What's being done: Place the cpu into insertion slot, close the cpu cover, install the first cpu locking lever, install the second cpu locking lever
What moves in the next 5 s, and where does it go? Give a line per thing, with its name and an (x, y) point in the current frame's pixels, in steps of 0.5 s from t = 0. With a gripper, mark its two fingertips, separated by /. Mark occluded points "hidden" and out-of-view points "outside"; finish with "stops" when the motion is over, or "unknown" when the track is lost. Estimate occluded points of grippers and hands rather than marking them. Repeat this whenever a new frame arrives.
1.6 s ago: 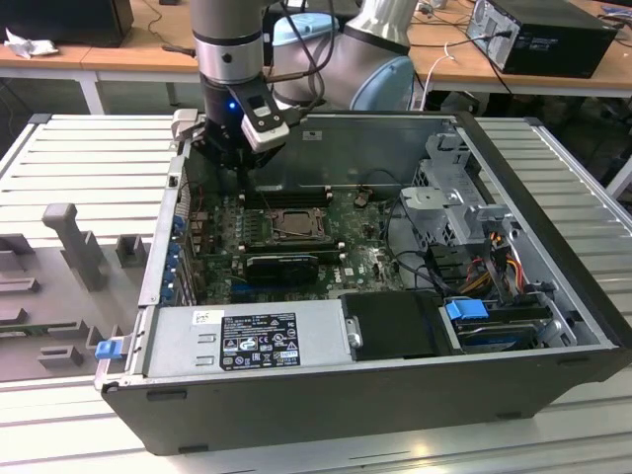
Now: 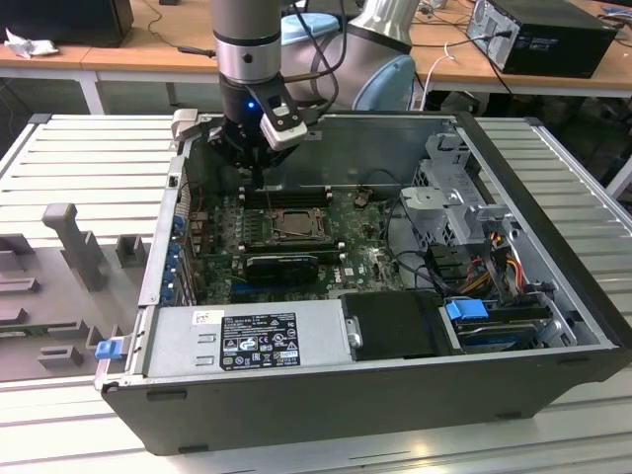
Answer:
metal cpu locking lever: (269, 200) (275, 201) (281, 201) (287, 201) stops
gripper: (257, 198)/(257, 198) (260, 197)/(260, 197) (263, 197)/(263, 197) (266, 197)/(266, 197) (269, 197)/(269, 197) (272, 197)/(272, 197) (275, 197)/(274, 197) (277, 197)/(277, 197) (280, 197)/(279, 197) (282, 197)/(282, 197) (285, 197)/(284, 197)

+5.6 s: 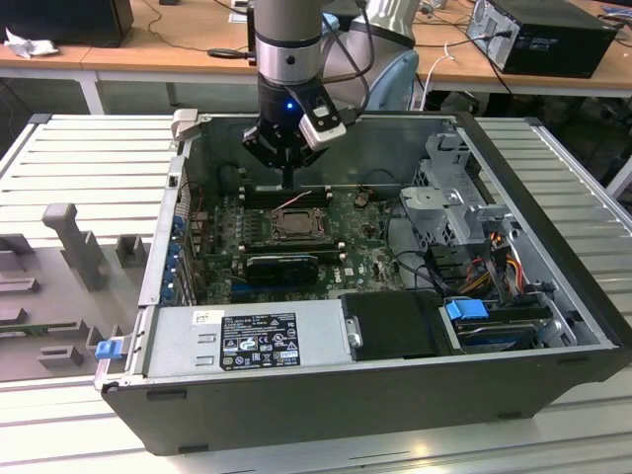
gripper: (288, 197)/(288, 197) (291, 197)/(291, 197) (293, 197)/(293, 197) (295, 196)/(295, 196) (296, 197)/(295, 197) (295, 194)/(295, 194) (295, 194)/(295, 194) (295, 199)/(295, 199) (295, 203)/(295, 203) (299, 204)/(298, 204) (302, 207)/(302, 207)

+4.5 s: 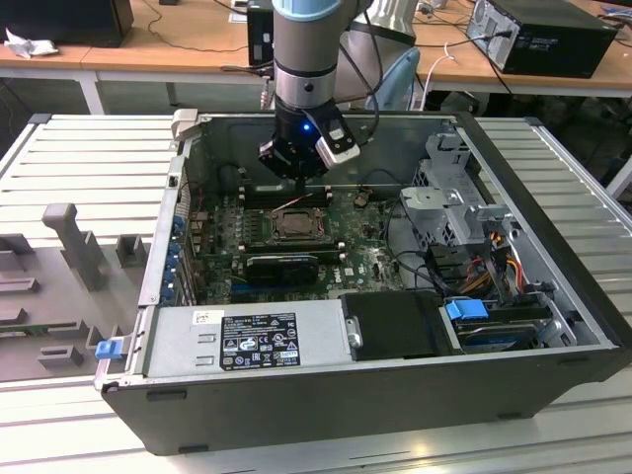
gripper: (299, 204)/(298, 204) (302, 207)/(302, 207) (303, 209)/(303, 209) stops

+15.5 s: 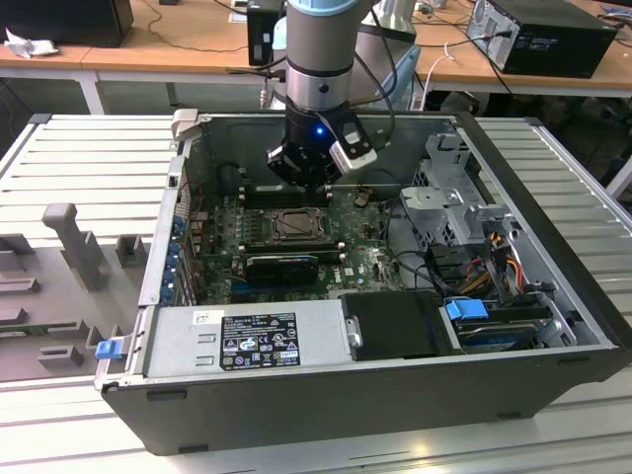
gripper: (310, 214)/(309, 214) (309, 217)/(309, 217) (310, 219)/(309, 219) (310, 219)/(310, 219) (310, 222)/(310, 222) (311, 227)/(310, 227) (311, 228)/(310, 228) stops

